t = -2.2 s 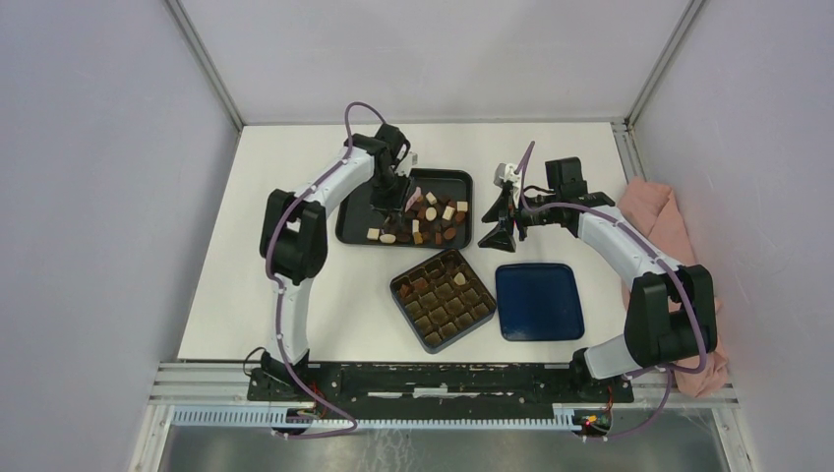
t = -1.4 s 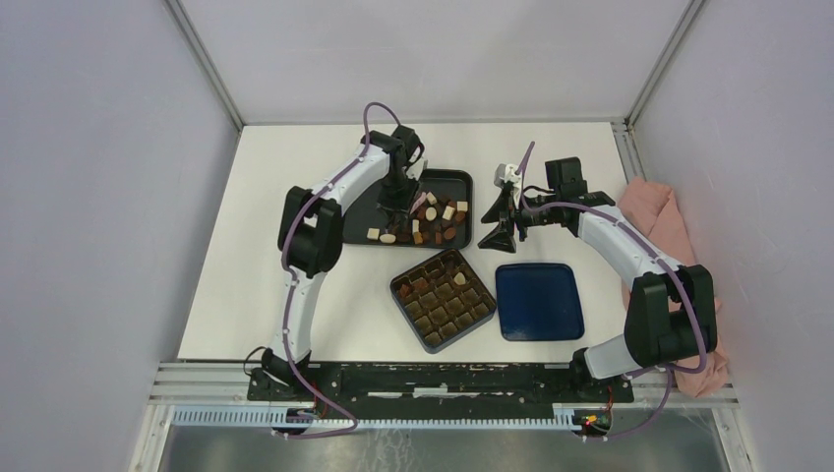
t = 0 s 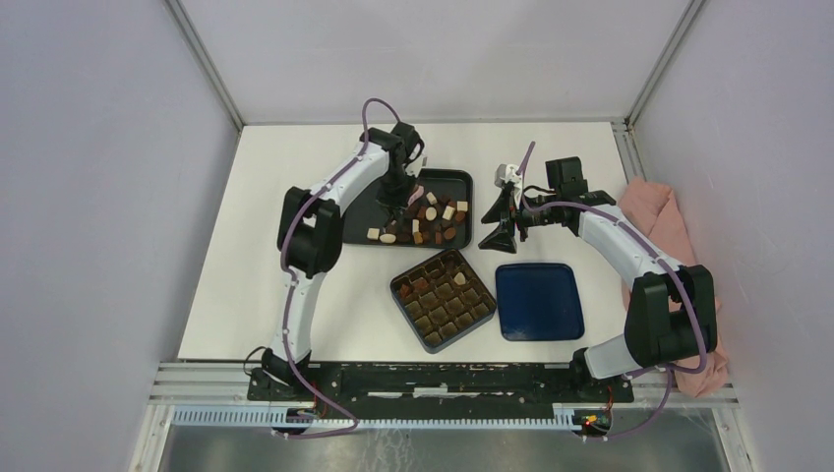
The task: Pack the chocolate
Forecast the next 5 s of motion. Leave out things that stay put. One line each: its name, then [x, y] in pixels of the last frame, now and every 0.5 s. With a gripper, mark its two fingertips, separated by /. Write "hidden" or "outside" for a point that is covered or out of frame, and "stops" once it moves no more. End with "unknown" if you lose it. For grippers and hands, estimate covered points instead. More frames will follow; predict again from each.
pink-tipped tongs: [408, 206] [404, 239] [405, 272] [414, 288] [421, 302] [419, 303] [419, 303] [421, 301] [415, 272] [404, 225] [397, 221]
caramel chocolate piece: [420, 192] [423, 218] [430, 246] [440, 266] [447, 283] stops
robot's left gripper: [398, 221]/[400, 222] [392, 236]/[394, 237] [402, 292]/[405, 293] [412, 315]/[414, 317] [411, 316]/[413, 317] [405, 315]/[412, 319] [406, 313]/[414, 319] [407, 312]/[416, 319] [414, 288]/[423, 293] [396, 234]/[405, 236] [385, 234]/[394, 237]

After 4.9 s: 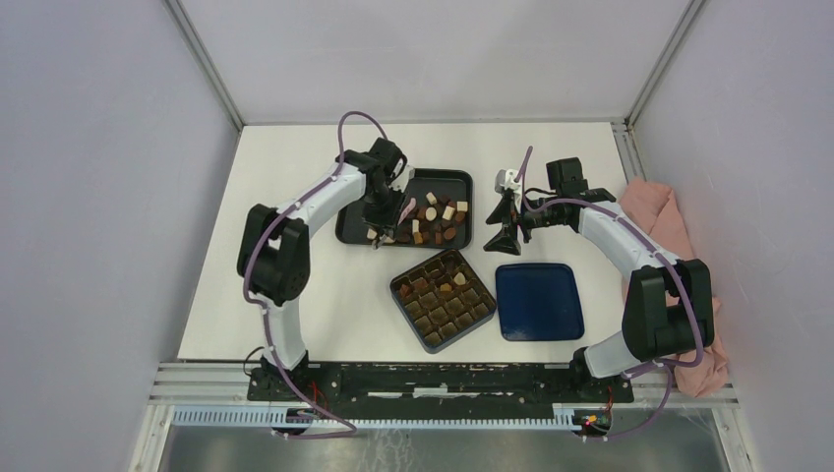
pink-tipped tongs: [396, 223] [400, 217] [400, 221] [400, 221] [400, 221] [400, 213] [400, 201] [405, 241] [410, 282] [407, 308] [406, 312]
dark chocolate piece: [418, 206] [418, 206] [418, 206] [418, 206] [418, 205] [417, 196] [417, 182] [427, 217] [436, 254] [435, 283] [434, 290]
robot's left gripper: [385, 235]/[394, 238] [388, 228]/[398, 231] [387, 233]/[397, 236] [388, 232]/[398, 236] [389, 234]/[397, 237] [390, 232]/[397, 234] [390, 216]/[398, 218] [397, 248]/[404, 250] [404, 295]/[411, 300] [396, 320]/[403, 325] [394, 321]/[401, 326]

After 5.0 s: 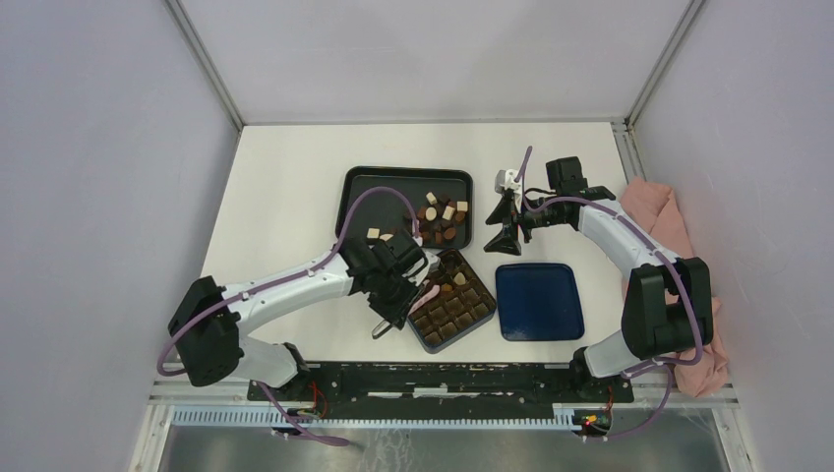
pink-tipped tongs: [407, 312] [405, 313] [416, 296] [397, 240] [391, 233] [389, 228] [388, 229] [389, 229] [392, 228] [393, 228] [386, 218]
brown chocolate piece: [410, 215] [410, 215] [410, 215] [410, 215] [410, 215] [410, 215] [410, 215] [410, 215] [410, 215] [410, 215] [403, 200]
robot's left gripper: [394, 321]/[402, 326] [391, 321]/[399, 328] [403, 304]/[411, 311] [388, 252]/[397, 255] [377, 246]/[387, 250] [375, 237]/[384, 242] [372, 240]/[381, 245] [374, 240]/[383, 246] [380, 236]/[389, 242] [382, 239]/[389, 242] [373, 230]/[380, 233]

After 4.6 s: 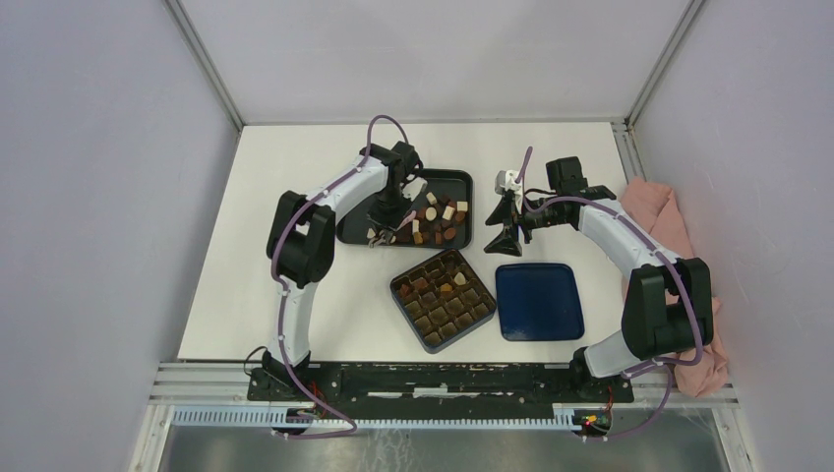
pink-tipped tongs: [394, 228] [385, 217] [383, 222] [377, 252] [377, 252] [377, 252] [377, 252] [377, 252] [378, 255] [381, 270] [388, 294]
compartmented chocolate box: [443, 300] [443, 300] [443, 300] [443, 300] [443, 300] [443, 300] [454, 303] [455, 283] [457, 275] [456, 295] [445, 295]
caramel chocolate piece: [444, 287] [444, 287] [444, 287] [444, 287] [444, 287] [445, 287] [451, 292] [452, 270] [454, 263] [455, 283] [445, 282]
dark chocolate piece: [433, 295] [433, 295] [433, 295] [433, 295] [433, 295] [433, 295] [442, 303] [442, 282] [444, 274] [443, 293] [434, 291]
brown chocolate piece: [410, 215] [402, 198] [401, 196] [397, 219] [396, 219] [396, 218] [395, 218] [396, 218] [398, 221] [404, 237] [415, 266]
robot's left gripper: [382, 239]/[389, 242] [372, 228]/[379, 231] [378, 237]/[384, 239] [373, 265]/[379, 268] [373, 266]/[379, 269] [373, 266]/[379, 269] [373, 266]/[379, 268] [374, 266]/[380, 269] [376, 269]/[382, 272] [379, 287]/[384, 289] [385, 309]/[390, 312]
robot's right gripper: [485, 249]/[486, 223] [485, 249]/[486, 223] [485, 250]/[485, 224] [474, 255]/[475, 228] [466, 271]/[475, 251] [467, 272]/[471, 267] [469, 266]/[469, 266] [468, 244]/[469, 244] [471, 234]/[471, 234] [476, 257]/[476, 257] [468, 259]/[468, 258]

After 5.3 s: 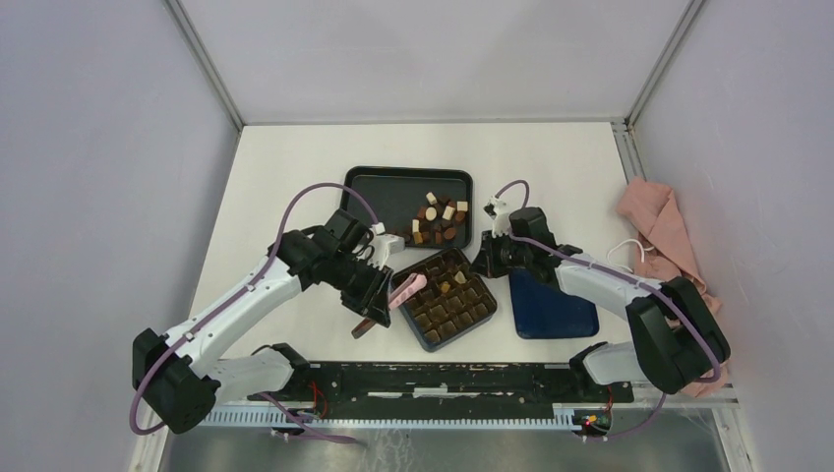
pink-tipped tongs: [390, 304] [390, 304] [390, 304] [392, 306] [392, 306] [393, 304] [401, 273] [411, 221] [411, 201] [409, 203] [411, 208]
robot's left gripper: [383, 320]/[389, 323] [382, 320]/[388, 323] [383, 319]/[389, 322] [383, 321]/[390, 324] [383, 321]/[390, 324] [382, 318]/[391, 322] [394, 298]/[401, 301] [408, 225]/[414, 227] [405, 213]/[411, 215] [398, 216]/[405, 220] [399, 219]/[407, 224]
robot's right gripper: [470, 268]/[470, 268] [478, 265]/[479, 264] [476, 252]/[494, 247] [481, 255]/[493, 238] [485, 254]/[497, 236] [487, 254]/[498, 236] [488, 255]/[499, 236] [494, 247]/[507, 217] [492, 242]/[501, 211] [494, 250]/[502, 219] [495, 254]/[501, 223]

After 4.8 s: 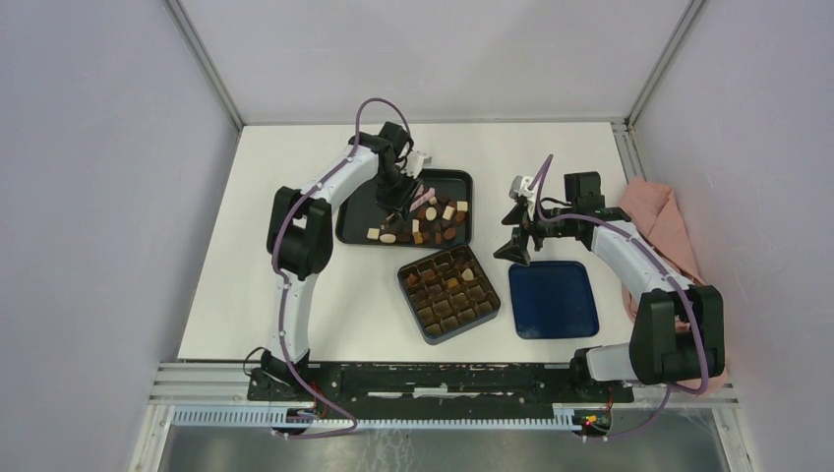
pink-tipped tongs: [410, 206] [412, 210] [415, 210] [416, 208] [414, 210] [406, 214] [398, 217] [390, 244] [386, 251] stops
compartmented chocolate box: [448, 293] [448, 293] [448, 293] [448, 293] [448, 293] [448, 293] [448, 293] [448, 293] [448, 293] [457, 295] [468, 294]
dark chocolate piece: [439, 288] [439, 288] [439, 288] [439, 288] [439, 288] [439, 288] [439, 288] [439, 288] [439, 288] [447, 293] [456, 295]
brown chocolate piece: [413, 280] [413, 280] [413, 280] [413, 280] [413, 280] [413, 280] [413, 280] [413, 280] [413, 280] [420, 291] [429, 299]
white chocolate piece: [431, 198] [431, 198] [431, 198] [431, 198] [431, 198] [424, 196] [416, 193] [411, 214] [406, 220] stops
robot's left gripper: [398, 219]/[407, 223] [399, 221]/[408, 225] [402, 221]/[411, 225] [404, 218]/[413, 223] [404, 222]/[410, 226] [404, 214]/[411, 218] [392, 226]/[399, 229] [383, 262]/[389, 265] stops
robot's right gripper: [494, 253]/[501, 222] [495, 255]/[501, 225] [495, 255]/[502, 224] [495, 255]/[502, 224] [495, 255]/[502, 224] [496, 255]/[502, 224] [494, 257]/[501, 226] [483, 253]/[493, 225] [471, 261]/[483, 243] [472, 258]/[474, 255] [475, 247]/[475, 247]

